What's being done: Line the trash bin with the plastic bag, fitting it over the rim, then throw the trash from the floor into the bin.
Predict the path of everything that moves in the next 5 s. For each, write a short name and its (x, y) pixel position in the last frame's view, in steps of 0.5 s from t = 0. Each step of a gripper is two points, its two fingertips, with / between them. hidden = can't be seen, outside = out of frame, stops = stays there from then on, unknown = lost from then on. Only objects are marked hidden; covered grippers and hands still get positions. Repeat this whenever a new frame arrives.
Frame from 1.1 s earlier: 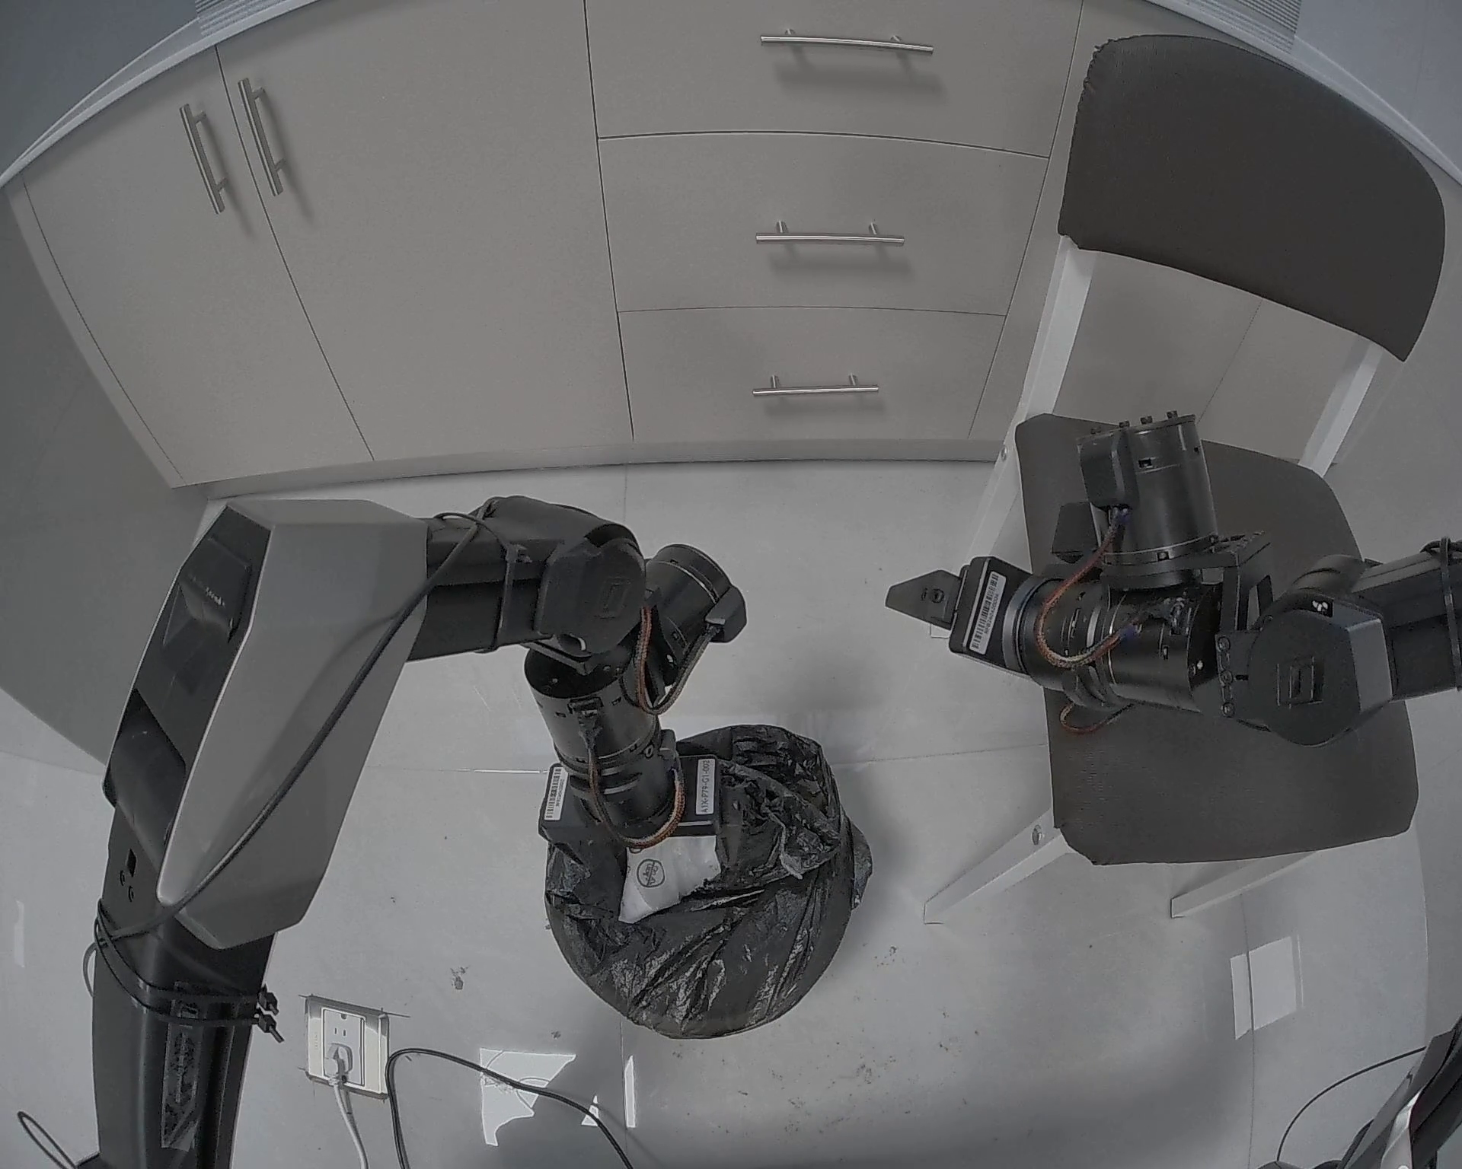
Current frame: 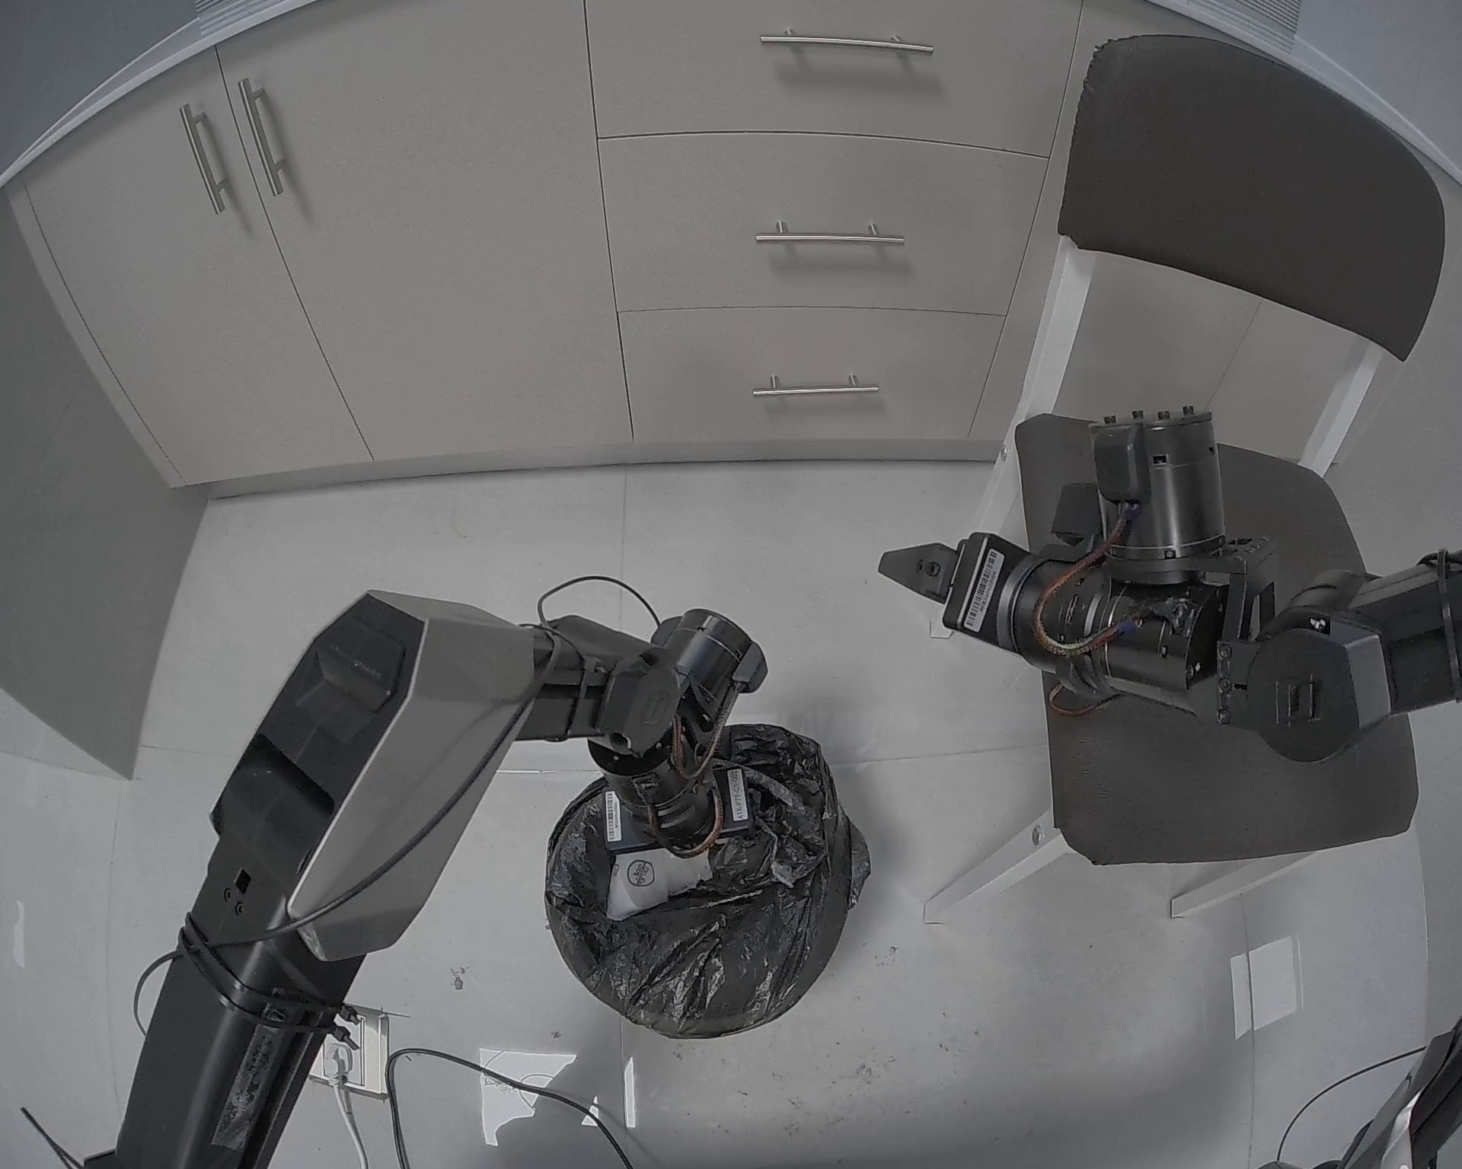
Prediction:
white round trash bin: (701, 879) (694, 879) (694, 881) (665, 851) (641, 826) (637, 824) (637, 824) (637, 824) (642, 823) (651, 820) (660, 799)
black plastic bag: (704, 881) (688, 879) (688, 881) (656, 851) (630, 826) (628, 824) (628, 824) (628, 824) (637, 821) (651, 815) (660, 795)
crumpled white wrapper: (660, 872) (637, 877) (633, 884) (610, 865) (593, 848) (597, 845) (599, 845) (599, 845) (603, 843) (610, 840) (626, 824)
robot's left gripper: (696, 844)/(702, 843) (693, 895)/(699, 895) (693, 916)/(698, 916) (673, 870)/(679, 869) (625, 833)/(630, 831) (627, 805)/(631, 802) (605, 783)/(610, 779) stops
robot's right gripper: (889, 562)/(1001, 610) (887, 590)/(998, 634) (881, 606)/(991, 648) (823, 722)/(944, 737) (776, 803)/(900, 799) (723, 835)/(851, 822) (704, 859)/(827, 833) (692, 840)/(806, 810) (731, 779)/(843, 759) (770, 749)/(881, 733) (796, 743)/(905, 728)

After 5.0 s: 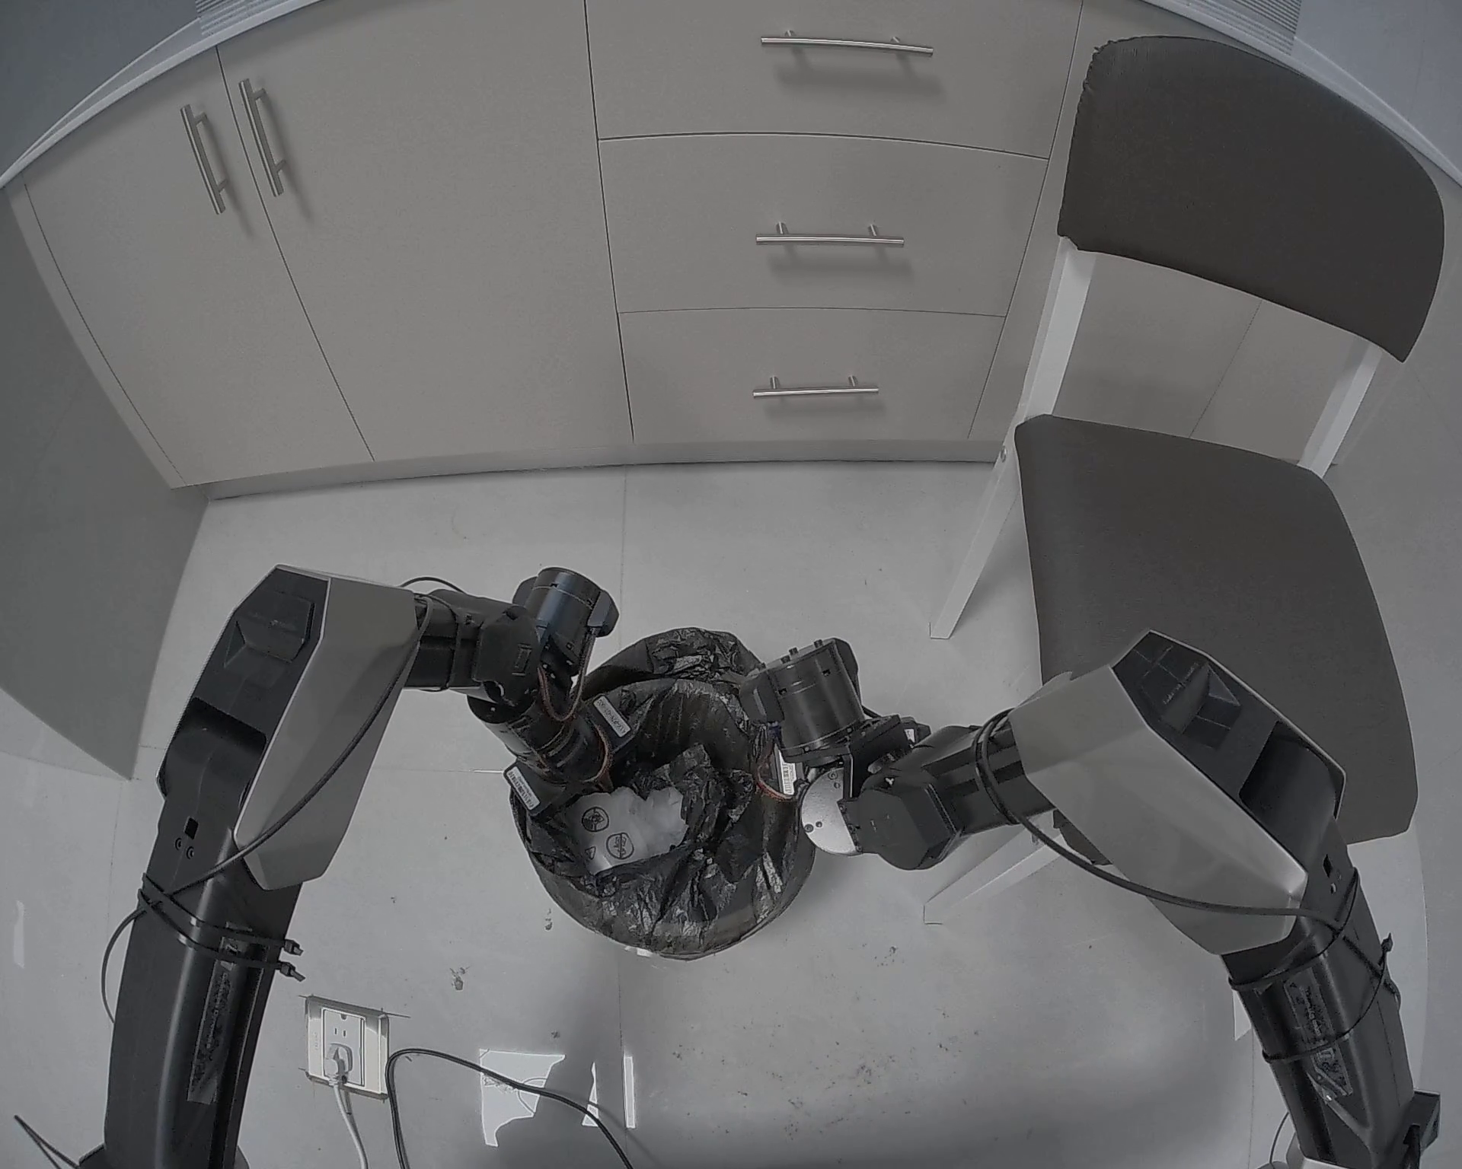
white round trash bin: (660, 799) (658, 806) (643, 823) stops
black plastic bag: (660, 795) (658, 801) (643, 820) stops
crumpled white wrapper: (626, 824) (621, 831) (600, 835) stops
robot's left gripper: (602, 791)/(607, 787) (602, 792)/(606, 789) (602, 793)/(606, 789) (599, 782)/(604, 778) (561, 692)/(567, 687) (328, 703)/(335, 698) (84, 672)/(90, 666) outside outside (44, 952)/(49, 954) (99, 1004)/(105, 1007)
robot's right gripper: (796, 743)/(905, 728) (803, 748)/(912, 732) (799, 749)/(909, 734) (788, 789)/(895, 777) (736, 773)/(850, 764) (872, 614)/(1008, 613) (1334, 444)/(1412, 486) outside outside outside (1439, 940)/outside

